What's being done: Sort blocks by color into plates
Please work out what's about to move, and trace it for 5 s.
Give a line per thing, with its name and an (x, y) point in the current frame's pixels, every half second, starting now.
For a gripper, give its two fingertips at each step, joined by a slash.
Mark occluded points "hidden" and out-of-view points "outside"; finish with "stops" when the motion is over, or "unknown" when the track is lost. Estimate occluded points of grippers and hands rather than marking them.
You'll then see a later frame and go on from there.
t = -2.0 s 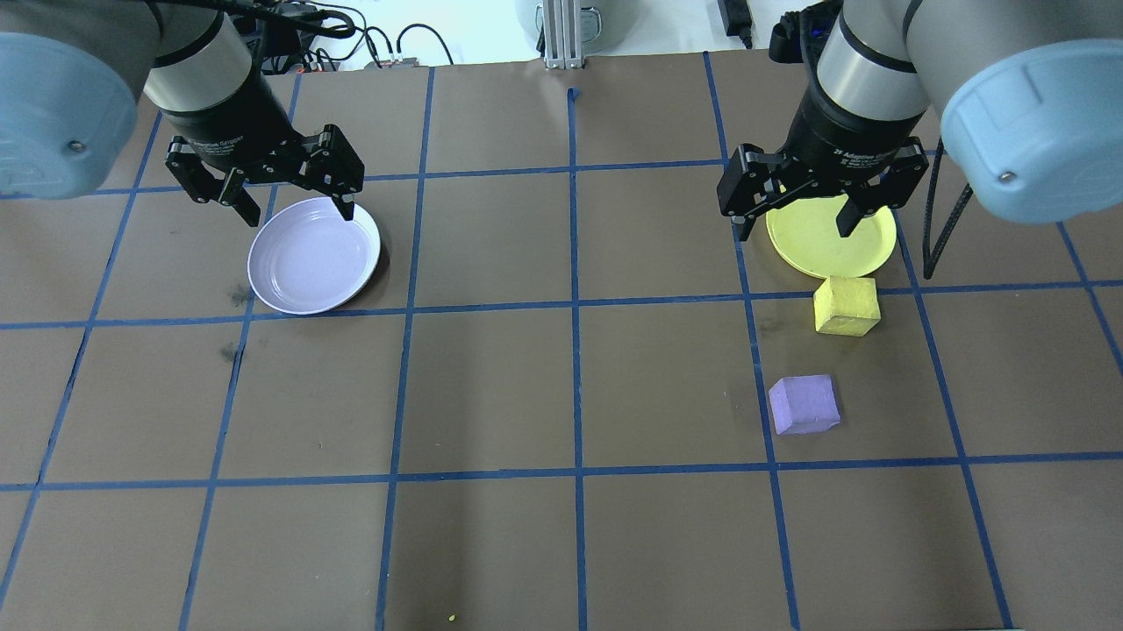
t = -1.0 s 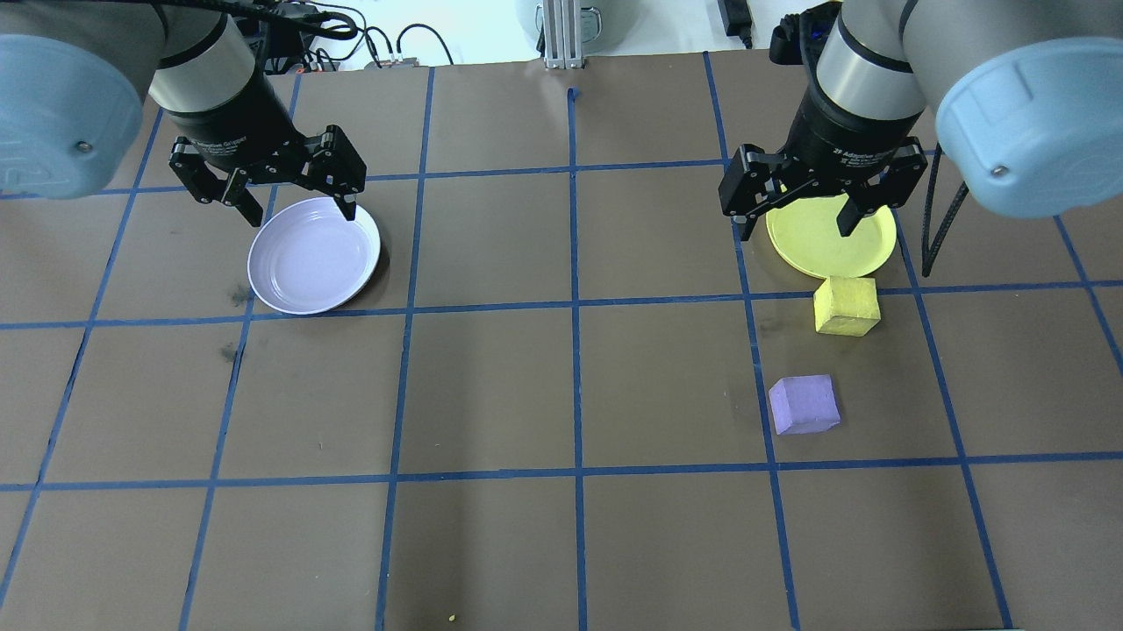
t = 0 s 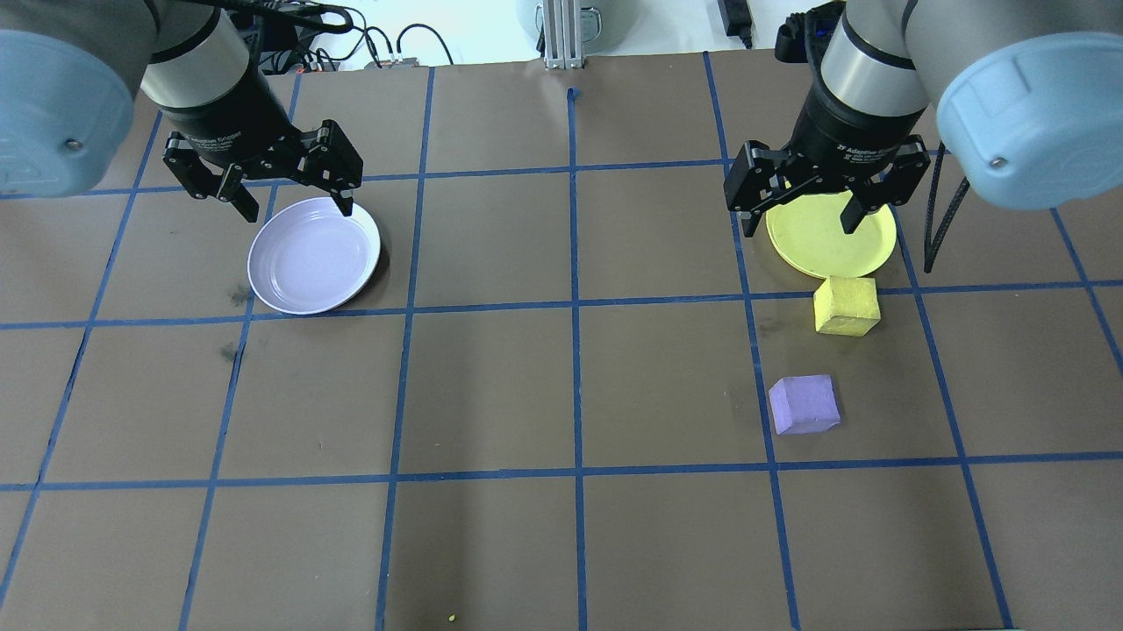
yellow block: (846, 307) (846, 307) (846, 307) (846, 307) (849, 307) (849, 300) (850, 270) (844, 229) (837, 216) (835, 216) hidden
right gripper: (747, 235)/(849, 231) (804, 218)/(892, 219) (843, 249)/(924, 253) (828, 293)/(903, 300) (826, 300)/(894, 307) (829, 296)/(880, 297) (832, 267)/(882, 267) (826, 227)/(876, 226) (814, 211)/(877, 213) (781, 233)/(854, 233) (763, 345)/(837, 336)

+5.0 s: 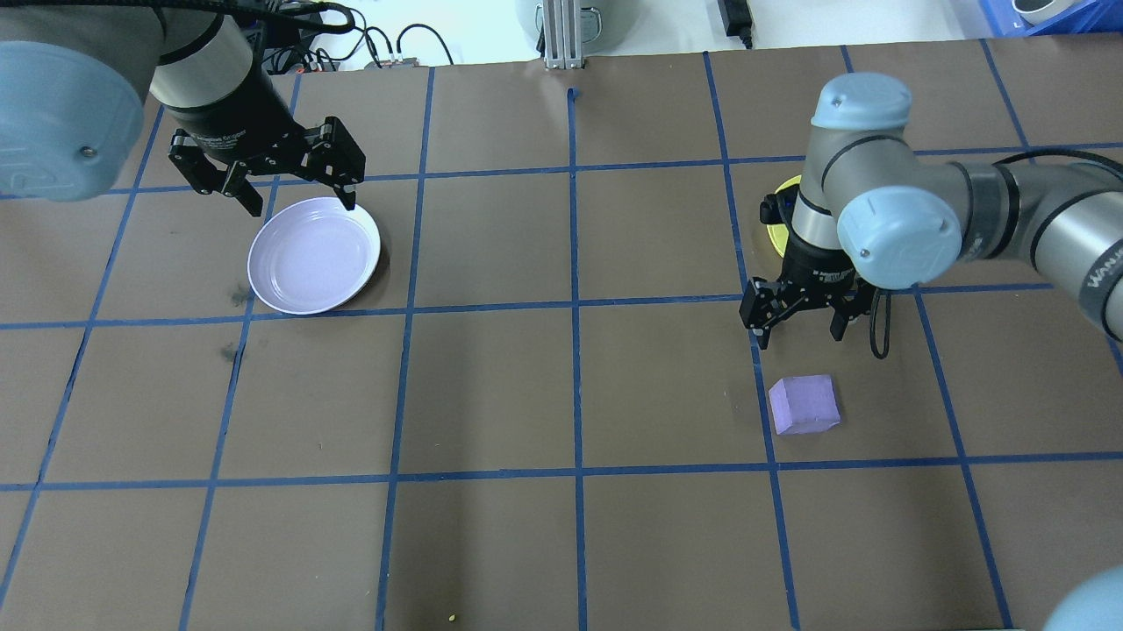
purple block: (804, 405) (804, 405) (803, 405) (764, 393) (654, 355) (546, 347) (499, 354) stops
left gripper: (258, 214)/(351, 207) (258, 214)/(351, 207) (259, 211)/(354, 202) (250, 219)/(347, 212) (246, 223)/(345, 216) (245, 234)/(345, 226) (252, 245)/(350, 237) (258, 250)/(354, 243) (301, 247)/(392, 240) (385, 267)/(471, 265) (422, 308)/(501, 306)
right gripper: (763, 347)/(837, 338) (767, 404)/(837, 395) (771, 419)/(836, 408) (741, 406)/(793, 397) (630, 366)/(683, 360) (522, 358)/(573, 351) (471, 367)/(531, 356) (491, 331)/(567, 319) (594, 265)/(679, 256) (701, 199)/(804, 190) (716, 205)/(823, 194)

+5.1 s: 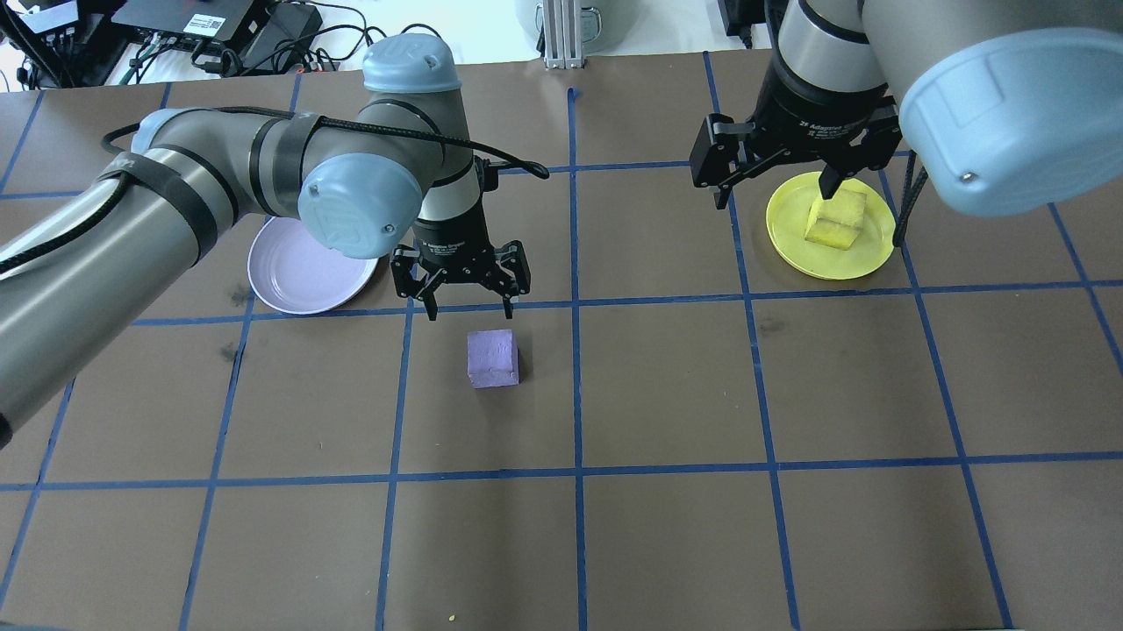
purple block: (493, 358) (493, 358) (493, 358) (494, 358) (475, 324) (402, 249) (321, 212) (312, 225) (321, 225) (332, 218) (335, 216)
left gripper: (432, 319)/(509, 317) (448, 340)/(521, 338) (458, 346)/(529, 343) (468, 346)/(520, 345) (450, 310)/(498, 311) (377, 229)/(425, 236) (299, 188)/(342, 202) (286, 202)/(332, 217) (276, 185)/(334, 196) (260, 153)/(335, 159) (264, 151)/(352, 153)
right gripper: (719, 207)/(826, 196) (721, 207)/(827, 196) (731, 199)/(838, 189) (746, 194)/(855, 186) stops

